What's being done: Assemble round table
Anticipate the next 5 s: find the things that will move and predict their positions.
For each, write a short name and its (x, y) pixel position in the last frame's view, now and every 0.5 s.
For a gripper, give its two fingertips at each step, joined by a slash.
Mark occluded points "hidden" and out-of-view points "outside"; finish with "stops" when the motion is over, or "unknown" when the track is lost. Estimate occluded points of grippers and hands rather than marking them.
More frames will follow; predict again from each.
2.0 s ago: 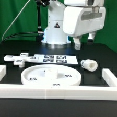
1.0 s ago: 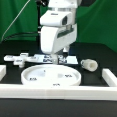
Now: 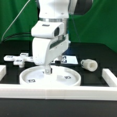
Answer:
white round tabletop: (50, 78) (50, 78) (51, 78) (52, 77) (57, 78) (68, 79) (76, 79) (77, 79) stops
gripper: (49, 73)/(57, 66) (49, 78)/(56, 71) (48, 80)/(55, 72) (50, 79)/(54, 74) (54, 80)/(58, 75) (66, 81)/(69, 75) (73, 81)/(76, 75) (75, 81)/(78, 76) (72, 76)/(77, 69) (78, 58)/(87, 55) (78, 57)/(88, 54)

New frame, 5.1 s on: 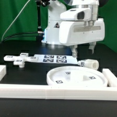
white round tabletop: (77, 79) (77, 79) (77, 79) (77, 79) (77, 79) (77, 79) (76, 79) (75, 79) stops
white cylindrical table leg: (89, 65) (89, 65) (89, 65) (89, 65) (89, 65) (89, 65) (90, 65) (91, 63) (91, 56) (90, 50) (90, 48)
gripper: (77, 57)/(89, 54) (80, 55)/(96, 54) (84, 56)/(99, 55) (84, 56)/(99, 55) (83, 57)/(98, 56) (83, 64)/(98, 63) (85, 66)/(95, 64) (85, 65)/(94, 64) (84, 52)/(93, 51) (84, 52)/(93, 51) (83, 49)/(94, 48)

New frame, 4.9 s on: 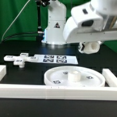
white round tabletop: (75, 79) (75, 79) (75, 79) (75, 79) (75, 79) (75, 79) (75, 79) (73, 78) stops
white cylindrical table leg: (90, 48) (91, 49) (89, 46) (86, 50) (83, 53) (80, 57) (80, 59) (77, 61) (75, 62) (71, 62) (71, 62)
gripper: (82, 50)/(93, 49) (84, 51)/(95, 50) (82, 46)/(93, 46) (78, 46)/(89, 46) (72, 50)/(84, 51) (73, 57)/(84, 57) (73, 58)/(84, 59) (70, 61)/(81, 62) (67, 62)/(82, 62) (64, 48)/(82, 49) (63, 45)/(81, 47)

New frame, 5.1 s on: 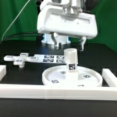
white round tabletop: (72, 78) (72, 78) (72, 78) (71, 78) (70, 78) (73, 79) (76, 79) (77, 79) stops
white cylindrical table leg: (71, 62) (71, 62) (71, 62) (71, 62) (70, 62) (72, 62) (76, 62) (77, 62) (78, 62) stops
gripper: (61, 48)/(79, 50) (63, 52)/(81, 52) (64, 55)/(81, 52) (61, 55)/(76, 53) (63, 54)/(74, 53) (65, 54)/(78, 54) (69, 54)/(81, 54) (72, 53)/(82, 55) (76, 52)/(83, 56) (73, 53)/(88, 56) (72, 55)/(91, 55)

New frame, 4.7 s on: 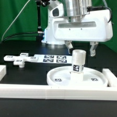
gripper: (73, 54)/(90, 55) (71, 55)/(91, 55) (72, 57)/(91, 54) (75, 57)/(89, 53) (78, 60)/(84, 54) (79, 60)/(79, 55) (78, 60)/(79, 56) (74, 60)/(79, 56) (72, 59)/(81, 57) (72, 59)/(84, 57) (71, 58)/(84, 58)

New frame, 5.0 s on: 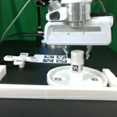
gripper: (71, 58)/(84, 58) (72, 58)/(84, 59) (74, 57)/(82, 60) (75, 57)/(84, 61) (73, 58)/(89, 60) (69, 60)/(89, 59) (68, 61)/(88, 58) (70, 61)/(86, 57) (70, 62)/(83, 57) (77, 64)/(83, 59) (80, 64)/(79, 59)

